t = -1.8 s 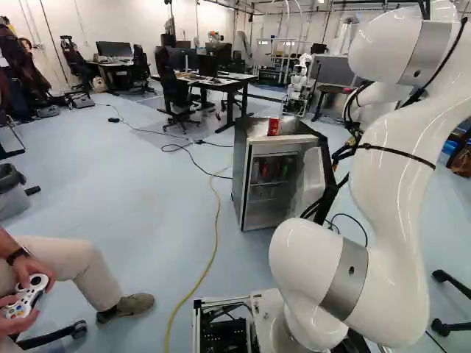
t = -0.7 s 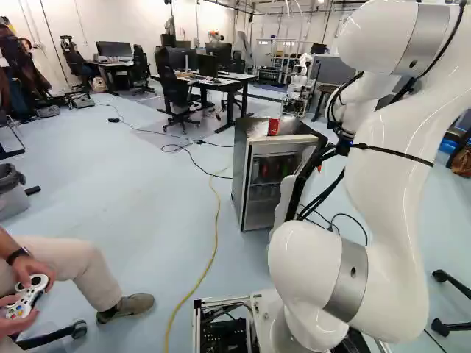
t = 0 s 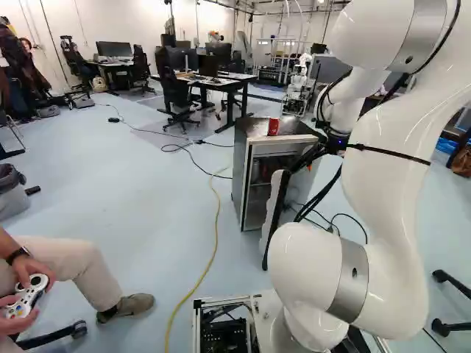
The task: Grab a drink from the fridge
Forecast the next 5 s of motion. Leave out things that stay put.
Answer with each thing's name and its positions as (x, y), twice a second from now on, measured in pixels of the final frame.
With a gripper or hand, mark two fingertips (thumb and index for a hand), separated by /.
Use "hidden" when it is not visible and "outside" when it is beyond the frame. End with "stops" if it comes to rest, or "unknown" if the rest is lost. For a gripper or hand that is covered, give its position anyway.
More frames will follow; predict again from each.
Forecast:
black mini fridge door: (291, 201) (288, 199) (287, 197) (285, 195) (284, 193) (283, 192) (282, 190) (282, 189) stops
robot's right gripper: (310, 172)/(342, 178) (303, 172)/(334, 177) (296, 171)/(326, 175) (289, 169)/(319, 172) (284, 167)/(313, 169) (280, 165)/(308, 167) (277, 162)/(305, 163) (275, 160)/(302, 161) (274, 157)/(300, 158) (272, 155)/(298, 155) (271, 153)/(297, 154)

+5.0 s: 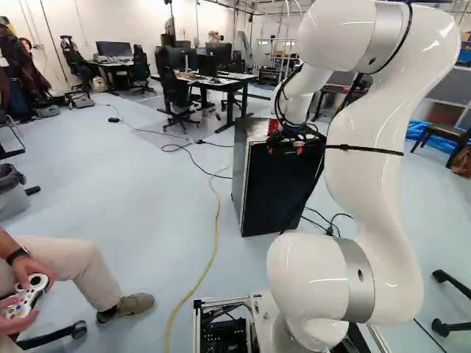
robot's right gripper: (271, 153)/(297, 154) (270, 152)/(296, 152) (272, 154)/(298, 155) (273, 153)/(300, 154) (274, 144)/(302, 145) (275, 133)/(303, 134) (274, 122)/(303, 123) (273, 119)/(302, 120) (272, 125)/(300, 126) (270, 129)/(297, 129) (268, 129)/(294, 130)

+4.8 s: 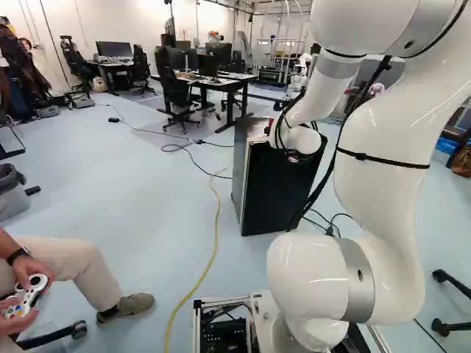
white game controller: (27, 297) (27, 297) (27, 297) (27, 297) (27, 297) (27, 297) (27, 297) (27, 297) (27, 297) (23, 300) (16, 304)
human hand on the left: (21, 299)/(38, 310) (22, 298)/(38, 310) (22, 297)/(38, 310) (21, 298)/(37, 309) (20, 299)/(37, 309) (19, 300)/(37, 309) (19, 299)/(37, 309) (17, 303)/(36, 309) (15, 305)/(35, 310) (13, 308)/(28, 315) (8, 315)/(19, 322)
human hand on the right: (29, 288)/(47, 290) (29, 288)/(47, 290) (29, 288)/(47, 290) (29, 287)/(47, 290) (29, 287)/(48, 290) (29, 287)/(48, 290) (29, 287)/(48, 290) (28, 287)/(48, 290) (27, 288)/(48, 290) (24, 291)/(44, 295) (19, 296)/(37, 303)
robot's right gripper: (269, 129)/(295, 130) (267, 129)/(293, 130) (266, 128)/(291, 128) (264, 127)/(289, 127) (263, 125)/(287, 126) (263, 124)/(287, 125) (263, 123)/(287, 125) (262, 122)/(286, 124) (268, 122)/(278, 123) (270, 116)/(279, 117) (270, 112)/(279, 113)

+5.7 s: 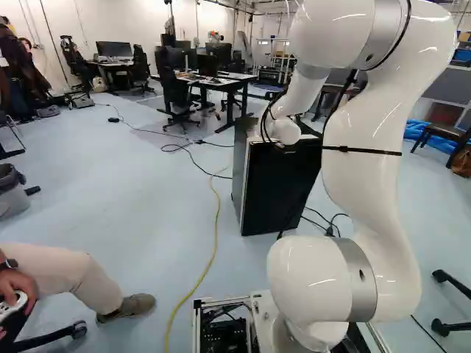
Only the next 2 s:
white game controller: (7, 310) (4, 311) (2, 312) (7, 301) (15, 286)
human hand on the left: (1, 325)/(5, 332) outside outside outside (7, 291)/(22, 296)
human hand on the right: (13, 304)/(27, 313) (10, 305)/(24, 315) (7, 306)/(21, 317) (16, 293)/(28, 302) (28, 275)/(39, 283)
robot's right gripper: (268, 114)/(278, 114) (265, 116)/(274, 117) (260, 124)/(270, 124) (256, 136)/(267, 136) (254, 147)/(265, 147)

